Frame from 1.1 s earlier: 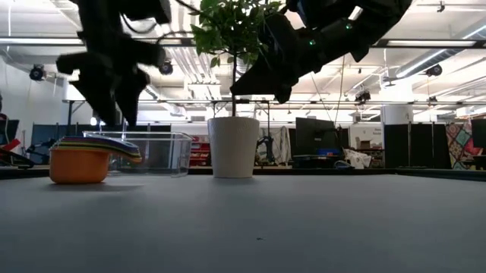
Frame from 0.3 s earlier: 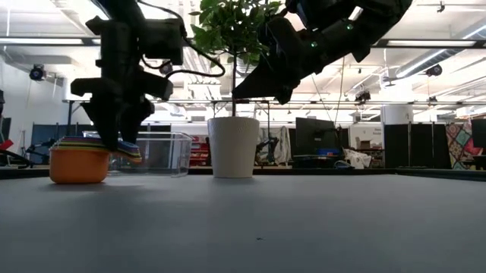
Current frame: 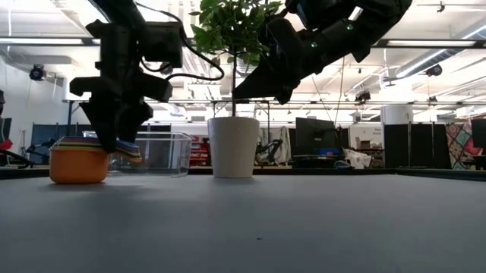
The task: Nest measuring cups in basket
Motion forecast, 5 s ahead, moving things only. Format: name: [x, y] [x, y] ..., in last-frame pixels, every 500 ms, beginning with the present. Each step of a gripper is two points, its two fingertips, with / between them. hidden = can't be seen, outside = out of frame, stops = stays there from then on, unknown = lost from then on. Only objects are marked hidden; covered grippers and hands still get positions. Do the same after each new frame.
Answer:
stack of colorful measuring cups: [87, 160] [87, 160] [79, 160] [89, 139] [100, 118] [111, 99] [115, 115] [124, 132] [130, 144] [137, 155] [140, 160]
robot's left gripper: [125, 154]/[109, 152] [120, 163]/[106, 163] [117, 163]/[111, 163] [122, 134]/[116, 133] [126, 122]/[120, 120] [135, 90]/[132, 89] [136, 105]/[133, 106] [143, 121]/[140, 123] [154, 147]/[151, 148] [158, 140]/[153, 143] [155, 74]/[157, 73]

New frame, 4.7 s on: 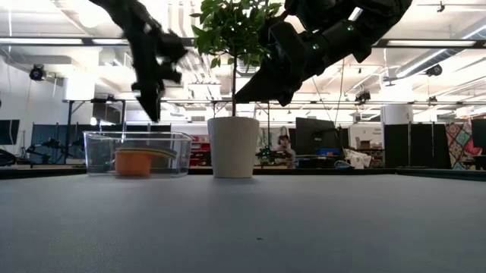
robot's left gripper: [156, 122]/[153, 125] [150, 43]/[151, 41] [123, 41]/[123, 41] [129, 65]/[129, 65] [131, 77]/[131, 77] stops
robot's right gripper: [234, 101]/[234, 101] [243, 82]/[243, 82] [319, 38]/[319, 38] [376, 18]/[376, 18] [380, 50]/[380, 50] [400, 55]/[400, 55] [379, 92]/[379, 92] stops

